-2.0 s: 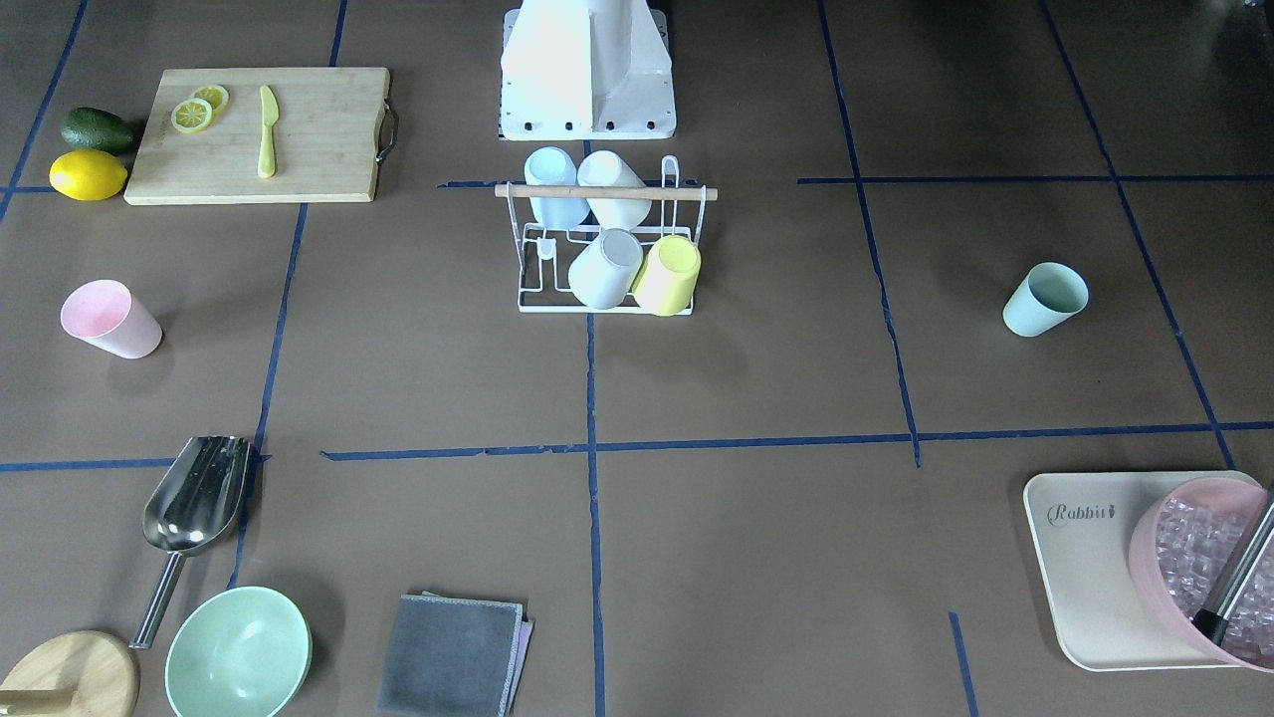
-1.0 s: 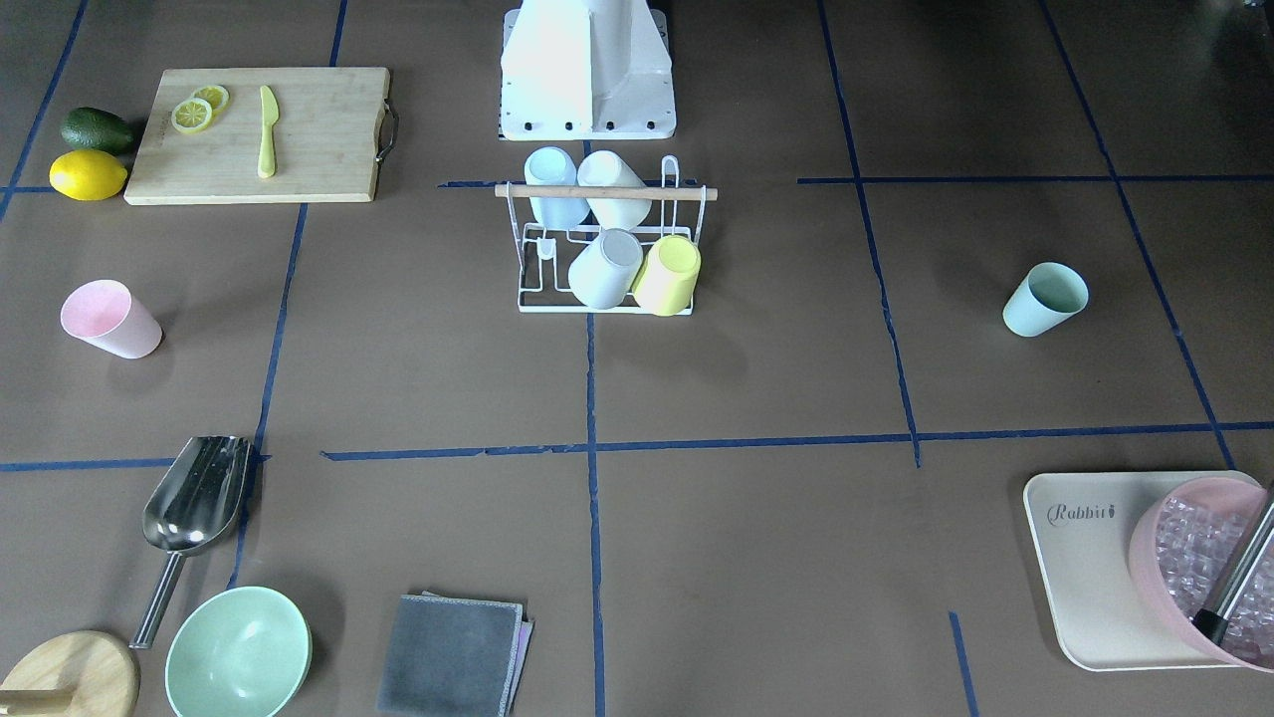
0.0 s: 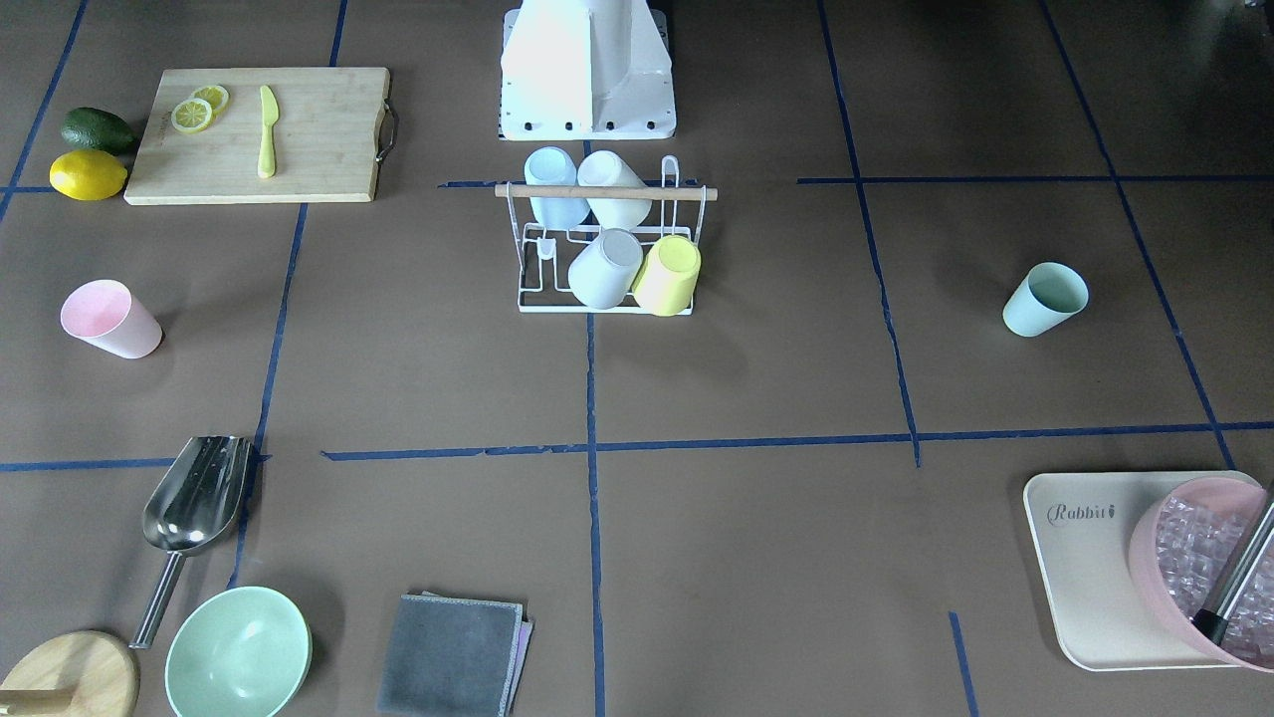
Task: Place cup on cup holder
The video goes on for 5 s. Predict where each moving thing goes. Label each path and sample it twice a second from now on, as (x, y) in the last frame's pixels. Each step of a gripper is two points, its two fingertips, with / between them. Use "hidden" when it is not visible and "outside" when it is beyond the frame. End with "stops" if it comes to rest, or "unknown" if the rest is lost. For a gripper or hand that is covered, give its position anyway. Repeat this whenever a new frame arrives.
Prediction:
robot's left gripper: outside/(1272, 233) (1227, 270)/(1147, 256) (1132, 288)/(1057, 273) (1099, 297)/(1029, 285) (1099, 316)/(1030, 307) (1087, 326)/(1020, 317) (1066, 318)/(1001, 310) (1066, 312)/(1001, 306) (1057, 305)/(994, 299) (1059, 297)/(996, 291) (1054, 291)/(999, 286)
robot's right gripper: outside outside (40, 387)/outside (103, 358)/(20, 360) (111, 350)/(32, 354) (127, 348)/(52, 351) (148, 334)/(76, 336) (156, 326)/(86, 329) (160, 326)/(92, 330) (156, 326)/(104, 328) (122, 337)/(68, 340)

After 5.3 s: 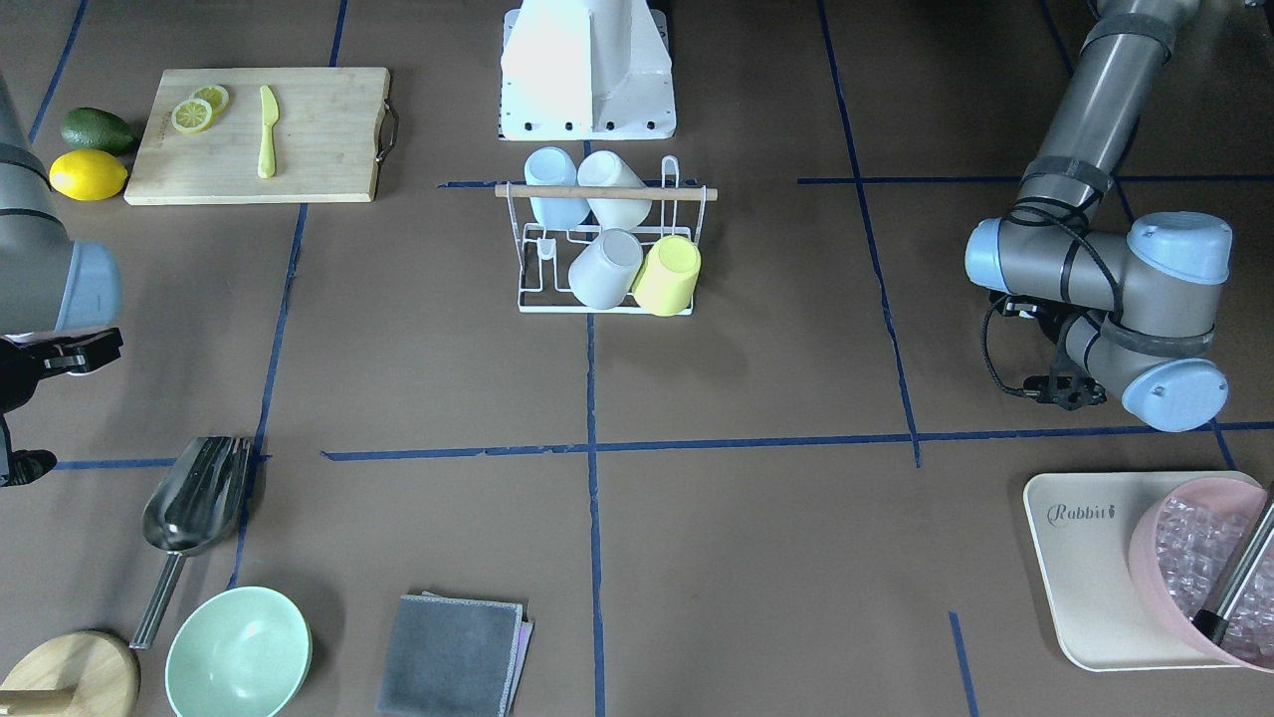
pink cup: hidden hidden hidden (91, 399) (110, 418) (144, 428) (203, 425) (321, 381) (438, 337) (494, 314) (530, 298)
mint green cup: hidden hidden hidden (978, 334) (935, 332) (914, 285) (837, 224) (759, 151) (681, 77) (667, 79) (672, 104)
robot's left gripper: (1044, 279)/(998, 277) (1049, 266)/(1001, 264) (1036, 313)/(990, 302) (982, 349)/(938, 324) (935, 373)/(893, 333) (902, 349)/(867, 296) (832, 280)/(799, 229) (694, 190)/(667, 141) (646, 104)/(626, 55) (648, 102)/(629, 56) (668, 128)/(645, 86)
robot's right gripper: (117, 337)/(60, 343) (126, 331)/(66, 344) (129, 356)/(68, 384) (139, 379)/(79, 416) (164, 403)/(101, 445) (192, 413)/(133, 466) (255, 408)/(206, 474) (333, 378)/(292, 449) (486, 330)/(446, 399) (565, 251)/(528, 324) (592, 246)/(562, 314)

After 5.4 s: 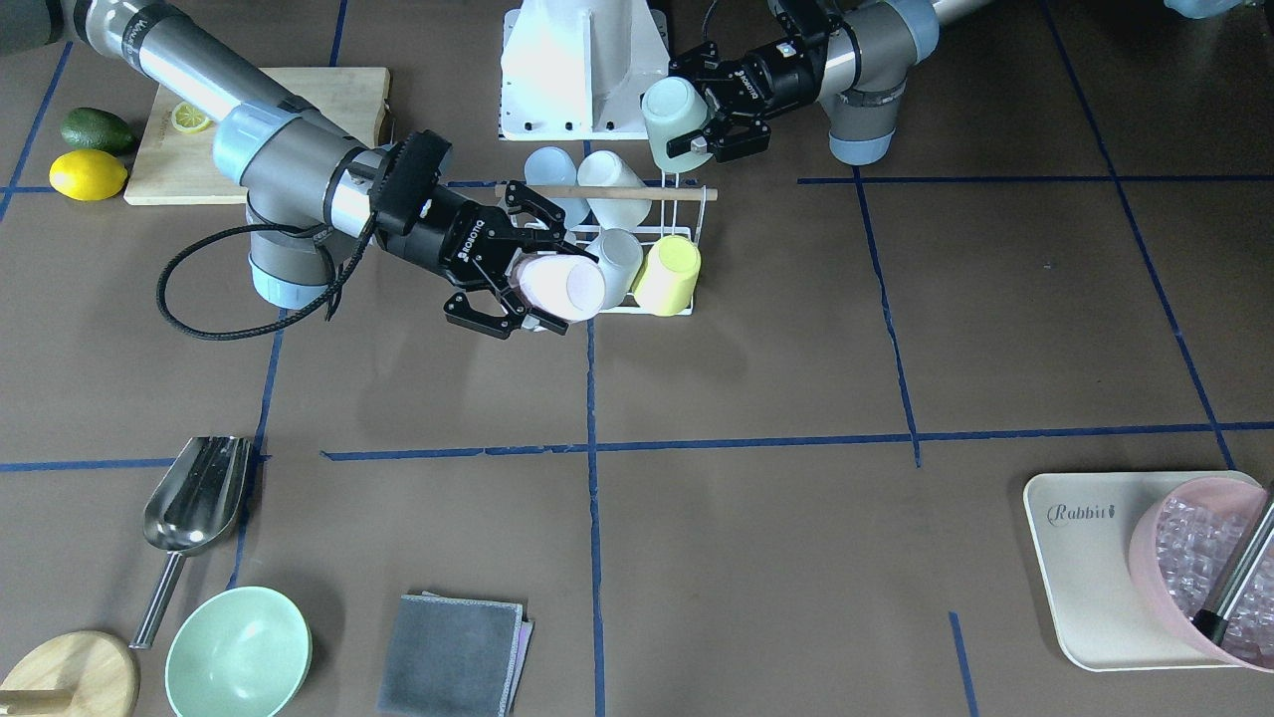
pink cup: (559, 285) (583, 256) (593, 231) (573, 215) (561, 225) (558, 238) stops
mint green cup: (677, 123) (673, 136) (672, 152) (674, 176) (676, 187) stops
robot's left gripper: (663, 151)/(639, 110) (656, 172)/(633, 131) (658, 178)/(635, 138) (670, 181)/(639, 127) (673, 175)/(640, 119) (700, 164)/(658, 104) (739, 201)/(685, 139) (790, 290)/(719, 233) (896, 369)/(815, 320) (994, 390)/(911, 351) (1120, 360)/(1032, 333)
robot's right gripper: (604, 271)/(576, 329) (634, 236)/(613, 290) (629, 216)/(611, 269) (600, 198)/(583, 250) (603, 188)/(588, 240) (596, 174)/(575, 244) (580, 192)/(556, 265) (542, 232)/(512, 313) (502, 299)/(455, 386) (470, 370)/(404, 447) (404, 414)/(325, 473)

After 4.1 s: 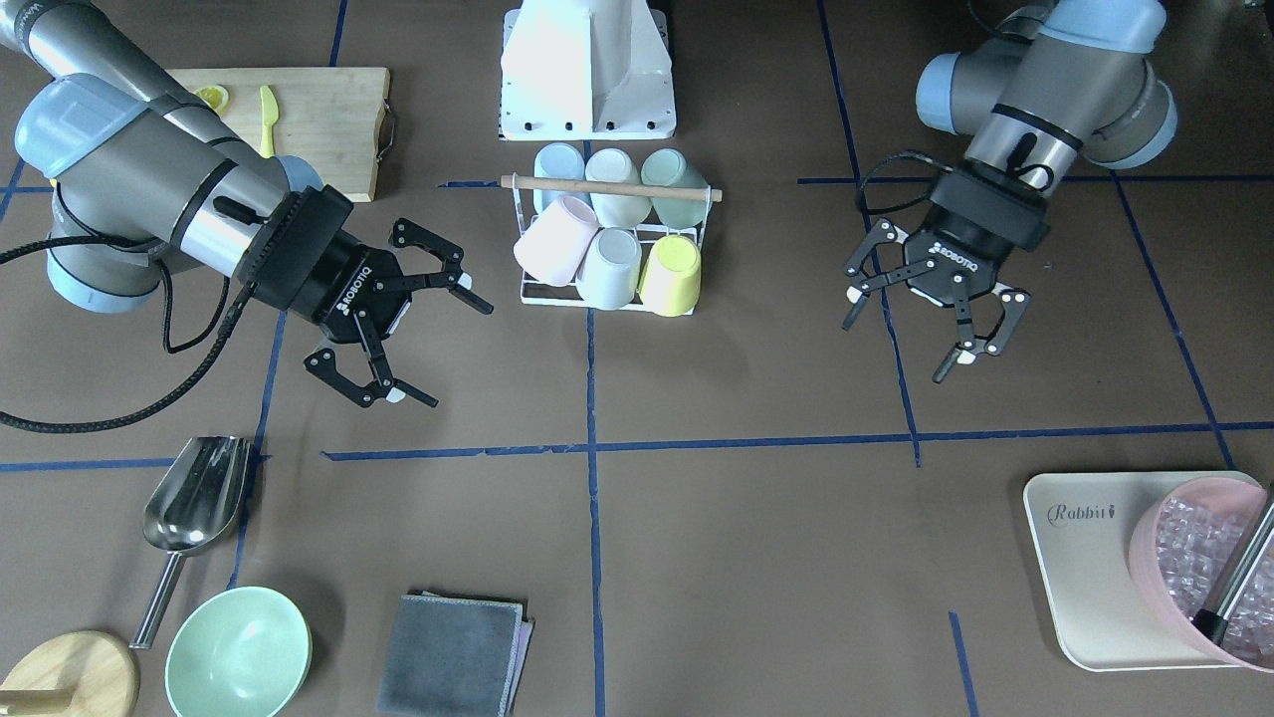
robot's left gripper: (925, 380)/(844, 333) (1017, 389)/(933, 354) (1159, 345)/(1070, 320) outside/(1198, 286) outside outside outside outside stops
robot's right gripper: (495, 317)/(444, 403) (457, 382)/(388, 456) (388, 418)/(309, 475) (317, 403)/(236, 453) (200, 396)/(111, 440) (51, 391)/outside outside outside outside outside outside

